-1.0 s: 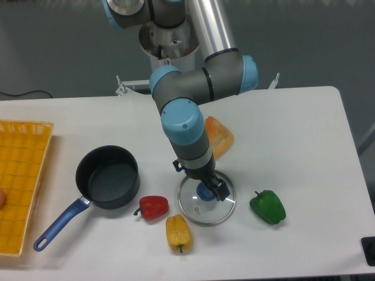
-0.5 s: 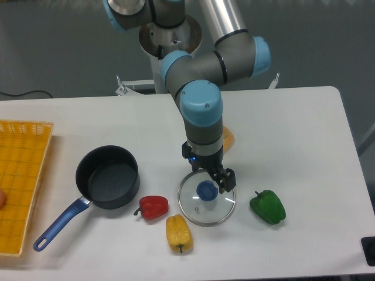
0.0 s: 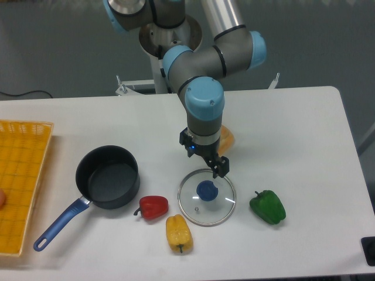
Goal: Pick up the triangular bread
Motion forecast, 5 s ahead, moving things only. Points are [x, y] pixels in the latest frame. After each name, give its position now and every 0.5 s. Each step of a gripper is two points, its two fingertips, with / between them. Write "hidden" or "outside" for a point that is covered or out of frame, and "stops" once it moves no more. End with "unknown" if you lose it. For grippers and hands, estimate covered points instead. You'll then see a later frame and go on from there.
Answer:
gripper: [217, 176]/[193, 156] [211, 165]/[194, 142] [217, 159]/[207, 133] [220, 159]/[215, 132] [209, 157]/[209, 130] [214, 150]/[214, 123] [218, 148]/[218, 121] [216, 148]/[216, 122] [216, 149]/[216, 123] [217, 147]/[217, 126] [221, 141]/[221, 132]

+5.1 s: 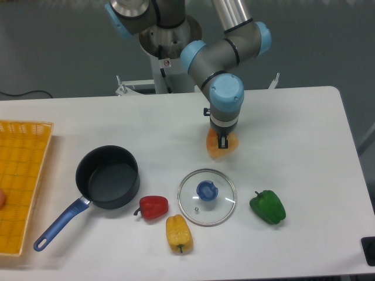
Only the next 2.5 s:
triangular bread: [221, 141] [226, 143] [225, 143] [217, 144] [208, 149] [201, 156]
gripper: [221, 140]/[221, 134] [226, 140]/[226, 136] [228, 141]/[227, 138] [220, 140]/[219, 137] [207, 148]/[205, 145] [203, 155]/[201, 151]

